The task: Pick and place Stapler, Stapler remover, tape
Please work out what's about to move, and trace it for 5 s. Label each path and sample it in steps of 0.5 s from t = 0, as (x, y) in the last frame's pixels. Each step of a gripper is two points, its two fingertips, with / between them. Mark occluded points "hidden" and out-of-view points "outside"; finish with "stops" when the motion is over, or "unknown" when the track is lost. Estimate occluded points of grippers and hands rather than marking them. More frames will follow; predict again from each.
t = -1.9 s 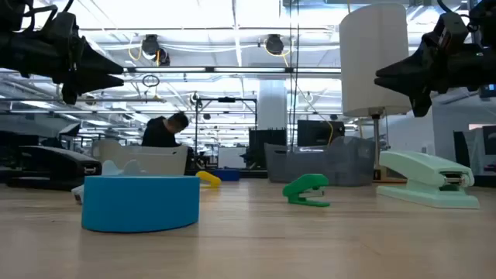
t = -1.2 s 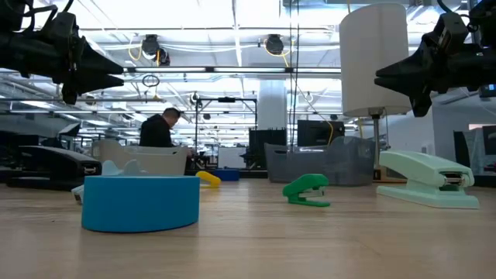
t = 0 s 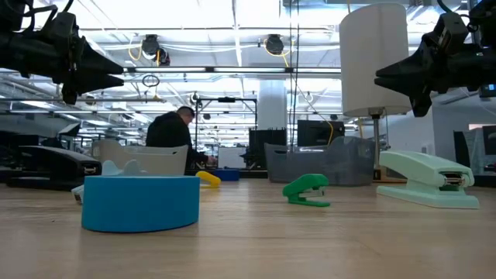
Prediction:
robot's left gripper: (125, 81)/(126, 72) (125, 81)/(126, 72) (126, 77)/(127, 68) (127, 58)/(127, 44) (132, 56)/(131, 43) (134, 91)/(135, 82) (95, 115)/(92, 111) (88, 112)/(73, 111) (71, 128)/(51, 128) (68, 133)/(51, 133) (69, 133)/(48, 133)

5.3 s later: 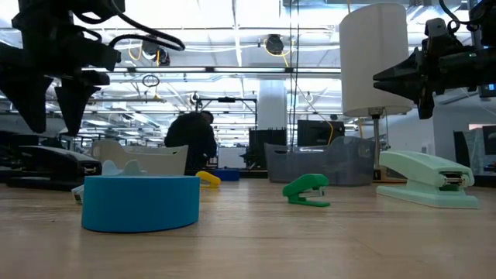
black stapler: (54, 167) (54, 167) (53, 168) (52, 168) (51, 168) (49, 166) (43, 162) (104, 98) (196, 54) (250, 26) (244, 31)
robot's left gripper: (69, 132)/(38, 134) (60, 140)/(24, 143) (54, 158)/(15, 163) (56, 163)/(19, 171) (61, 162)/(28, 171) (52, 164)/(31, 169) (32, 152)/(16, 154) (106, 93)/(96, 93) (216, 53)/(218, 49) (249, 29)/(254, 21) (245, 34)/(250, 27)
robot's right gripper: (374, 80)/(374, 86) (374, 81)/(375, 86) (374, 81)/(375, 87) (374, 82)/(375, 87) (374, 82)/(375, 87) (374, 82)/(375, 87) (374, 81)/(375, 87) (374, 77)/(374, 83) (372, 67)/(372, 74) (369, 32)/(366, 40) outside/(332, 5)

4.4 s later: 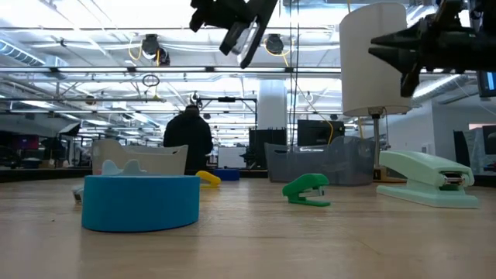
black stapler: (251, 25) (245, 30) (239, 36) (237, 62) (243, 65) (244, 64) (243, 67) (246, 69) (255, 77) (267, 87) (296, 99)
robot's left gripper: (248, 29)/(253, 22) (248, 29)/(253, 22) (239, 35)/(242, 30) (231, 72)/(232, 70) (243, 66)/(245, 62) (240, 68)/(243, 63) (239, 69)/(241, 64) (244, 71)/(247, 66) (245, 71)/(248, 65) (232, 82)/(240, 71) (203, 100)/(212, 94)
robot's right gripper: (370, 42)/(368, 49) (344, 4)/(341, 11) outside outside/(281, 5) (283, 10)/(282, 23) (272, 27)/(270, 38) (262, 38)/(260, 46) (263, 46)/(262, 52) (264, 50)/(264, 55) (277, 68)/(278, 70) (303, 69)/(308, 69)

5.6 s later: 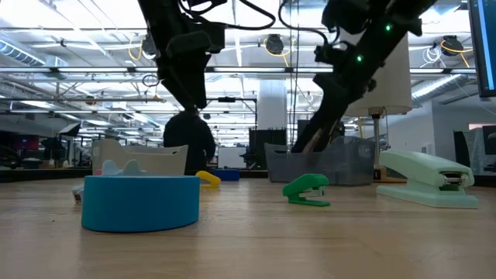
black stapler: (315, 133) (315, 146) (313, 150) (313, 165) stops
robot's left gripper: (195, 112)/(205, 109) (209, 108)/(221, 100) (215, 105)/(228, 95) (216, 105)/(229, 95) (215, 106)/(227, 95) (220, 119)/(234, 103) (188, 98)/(197, 69) (157, 94)/(157, 63) (159, 92)/(154, 63) stops
robot's right gripper: (320, 116)/(327, 114) (323, 129)/(329, 127) (325, 137)/(332, 135) (325, 137)/(334, 135) (322, 90)/(327, 95) (356, 72)/(359, 89) (367, 82)/(372, 102) (376, 79)/(387, 99) (382, 76)/(405, 89) (406, 116)/(437, 123) (407, 133)/(437, 138)

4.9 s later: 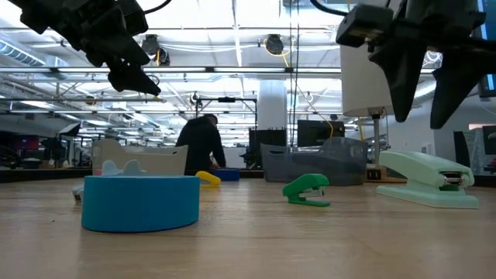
large mint green stapler: (428, 180) (430, 180) (429, 179) (426, 179) (424, 178) (395, 160) (348, 131) (302, 102) (301, 110) (306, 126) (308, 138)
robot's left gripper: (160, 90)/(151, 63) (160, 90)/(151, 63) (160, 90)/(151, 63) (160, 90)/(151, 64) (160, 90)/(151, 64) (160, 90)/(152, 63) (161, 92)/(158, 65) (166, 85)/(165, 54) (179, 55)/(170, 23) (157, 53)/(142, 19) (156, 52)/(142, 18)
robot's right gripper: (405, 125)/(436, 130) (406, 159)/(437, 166) (404, 187)/(437, 198) (404, 192)/(436, 203) (405, 193)/(432, 202) (349, 127)/(366, 139) (291, 65)/(298, 75) (292, 97)/(298, 99) (304, 120)/(310, 120) (304, 122)/(310, 123) (307, 138)/(313, 138)

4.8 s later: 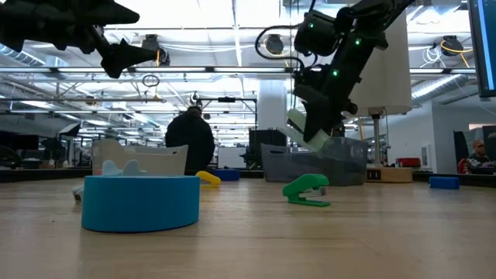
large mint green stapler: (306, 134) (311, 143) (314, 151) (312, 159) (312, 166) stops
robot's right gripper: (307, 138)/(313, 138) (315, 148)/(321, 148) (313, 150)/(319, 150) (311, 150)/(319, 150) (298, 113)/(301, 116) (304, 75)/(304, 75) (380, 92)/(380, 93) (429, 109)/(431, 109) (442, 134)/(456, 135) (426, 160)/(443, 161) (427, 165)/(445, 166)

